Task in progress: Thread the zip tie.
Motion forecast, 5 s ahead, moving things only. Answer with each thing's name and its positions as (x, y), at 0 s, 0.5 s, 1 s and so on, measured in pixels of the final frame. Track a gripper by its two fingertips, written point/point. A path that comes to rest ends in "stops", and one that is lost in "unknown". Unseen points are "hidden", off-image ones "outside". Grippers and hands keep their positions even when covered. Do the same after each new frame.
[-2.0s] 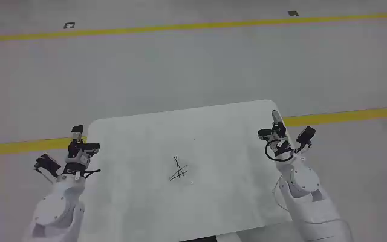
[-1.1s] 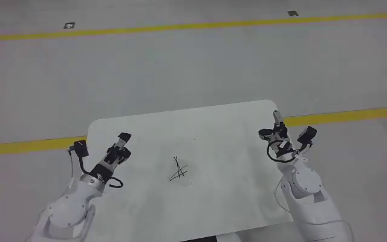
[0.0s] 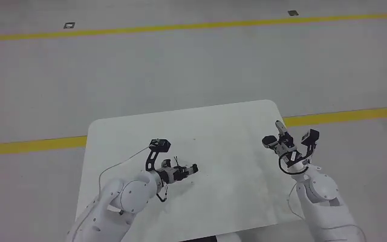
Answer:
left gripper: (197, 168)/(168, 162) (204, 167)/(176, 161) (208, 167)/(181, 160) (203, 167)/(176, 160) (202, 167)/(174, 161) (195, 165)/(179, 161) (185, 166)/(177, 161) (183, 169)/(177, 162) stops

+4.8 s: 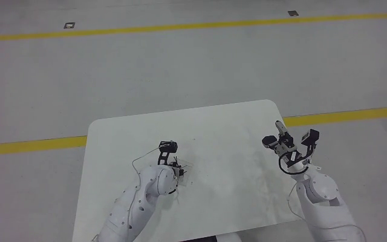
black zip tie: (178, 167) (179, 166) (180, 165) (189, 161) (198, 168) (204, 175) (210, 178) (214, 179) stops
left gripper: (183, 172)/(175, 163) (183, 171)/(177, 164) (183, 169)/(178, 163) (189, 162)/(187, 159) (198, 170)/(197, 167) (204, 176)/(202, 174) (210, 180)/(208, 178) (214, 182)/(213, 180) stops
right gripper: (277, 122)/(264, 140) (277, 122)/(264, 140) (277, 122)/(264, 140) (277, 122)/(264, 140) (264, 129)/(255, 144) (251, 142)/(242, 153) (238, 149)/(228, 159) (228, 151)/(217, 161) (219, 157)/(213, 163) (213, 161)/(211, 163) (211, 162)/(211, 164)

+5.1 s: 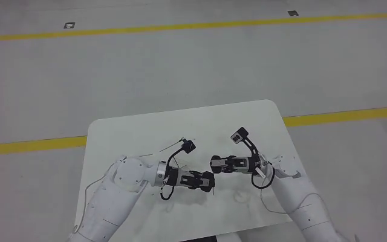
black zip tie: (213, 179) (216, 168) (218, 156) (220, 145) (218, 142) (214, 143) (210, 143) (209, 143) (209, 143) (207, 144) (205, 144)
left gripper: (213, 182)/(213, 180) (214, 175)/(210, 171) (215, 168)/(207, 163) (216, 161)/(204, 154) (214, 151)/(200, 147) (210, 144)/(205, 152) (207, 139)/(207, 151) (206, 137)/(208, 151) stops
right gripper: (211, 163)/(212, 164) (214, 154)/(215, 156) (218, 146)/(218, 148) (221, 137)/(222, 140) (221, 134)/(221, 137) (216, 135)/(216, 138) (213, 136)/(213, 139) (213, 135)/(213, 139) (213, 136)/(213, 139) (211, 137)/(211, 139) (209, 137)/(210, 140)

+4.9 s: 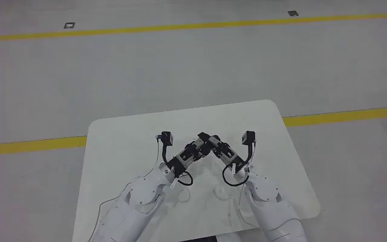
black zip tie: (206, 144) (205, 144) (205, 143) (204, 142) (204, 143) (204, 144) (203, 146) (203, 150) (204, 154) (194, 158) (174, 160)
left gripper: (206, 135)/(208, 150) (206, 136)/(207, 148) (206, 137)/(207, 146) (207, 140)/(207, 143) (206, 141)/(207, 143) (206, 142)/(207, 144) (205, 144)/(206, 146) (205, 147)/(207, 150) (206, 151)/(208, 154) (197, 155)/(198, 157) (176, 157)/(178, 159)
right gripper: (209, 137)/(210, 140) (209, 137)/(210, 139) (210, 135)/(210, 138) (209, 134)/(209, 137) (208, 135)/(209, 137) (210, 134)/(209, 139) (215, 131)/(211, 141) (217, 132)/(211, 144) (218, 133)/(212, 147) stops

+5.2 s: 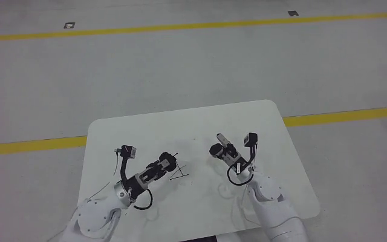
black zip tie: (169, 161) (156, 159) (146, 162) (146, 162) (145, 161) (125, 159) stops
left gripper: (171, 157)/(172, 160) (158, 156)/(160, 159) (148, 159)/(149, 161) (148, 159)/(149, 161) (146, 157)/(148, 159) (126, 156)/(129, 158) stops
right gripper: (218, 134)/(212, 149) (190, 153)/(204, 154) (179, 162)/(197, 157) (170, 167)/(195, 158) (172, 168)/(197, 158) (169, 167)/(194, 157) (162, 172)/(189, 156) (162, 175)/(188, 158) (167, 177)/(183, 161) (170, 177)/(183, 162) (171, 175)/(183, 161)

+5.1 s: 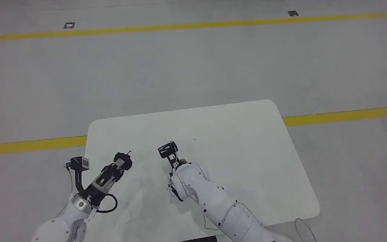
black zip tie: hidden hidden hidden hidden hidden hidden hidden (183, 155) (186, 149) (196, 147) (206, 142)
right gripper: (171, 175)/(183, 161) (170, 174)/(183, 161) (171, 174)/(182, 162) (171, 174)/(181, 163) (172, 172)/(182, 162) (177, 168)/(180, 165) (178, 163)/(181, 160) (182, 157)/(184, 153) (184, 152)/(186, 149) (192, 148)/(195, 147) (203, 143)/(206, 142)

